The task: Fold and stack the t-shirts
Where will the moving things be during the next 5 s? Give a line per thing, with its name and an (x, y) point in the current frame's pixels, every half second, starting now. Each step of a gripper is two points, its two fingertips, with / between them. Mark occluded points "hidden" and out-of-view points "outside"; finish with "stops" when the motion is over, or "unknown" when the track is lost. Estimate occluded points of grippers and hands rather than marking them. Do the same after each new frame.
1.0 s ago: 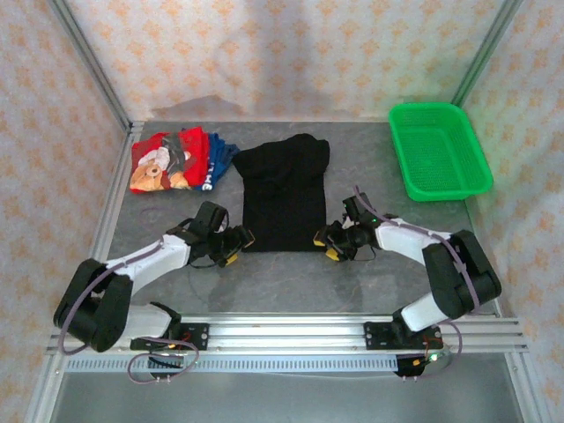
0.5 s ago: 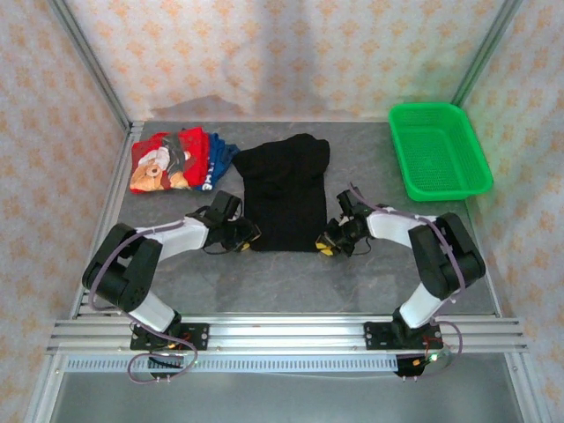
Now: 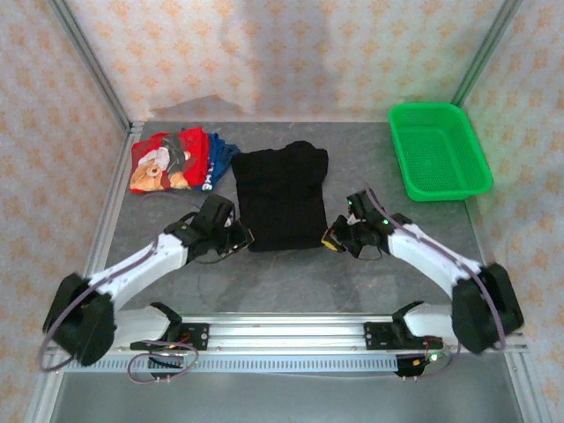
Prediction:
black t-shirt: (281, 196) (281, 213) (280, 222) (280, 218) (279, 215) (279, 215) (279, 215) (282, 211) (283, 198) (262, 162) (238, 146)
robot's left gripper: (250, 240)/(250, 240) (246, 270)/(246, 270) (238, 234)/(238, 234) (239, 201)/(239, 201) (227, 155)/(249, 136) (197, 218)/(224, 203) (216, 239)/(240, 223) (240, 224)/(263, 215) (255, 194)/(257, 194) (244, 138)/(246, 139) (230, 130)/(231, 130)
robot's right gripper: (326, 242)/(326, 242) (328, 272)/(328, 272) (327, 232)/(327, 232) (322, 193)/(322, 193) (327, 145)/(342, 159) (351, 191)/(374, 204) (340, 227)/(361, 244) (339, 225)/(359, 241) (339, 221)/(358, 239) (338, 216)/(356, 234) (337, 213)/(355, 232)

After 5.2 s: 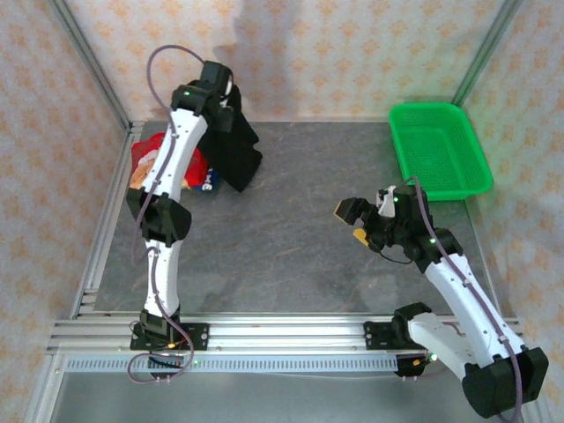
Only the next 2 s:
black t-shirt: (227, 142) (198, 153) (179, 161) stops
robot's left gripper: (214, 121)/(215, 121) (163, 119)/(165, 119) (115, 162)/(143, 150) (125, 108)/(158, 91) (140, 228)/(173, 216)
robot's right gripper: (336, 212)/(354, 231) (335, 212)/(352, 232) (330, 203)/(348, 223) (345, 198)/(370, 214) (399, 218)/(430, 231)

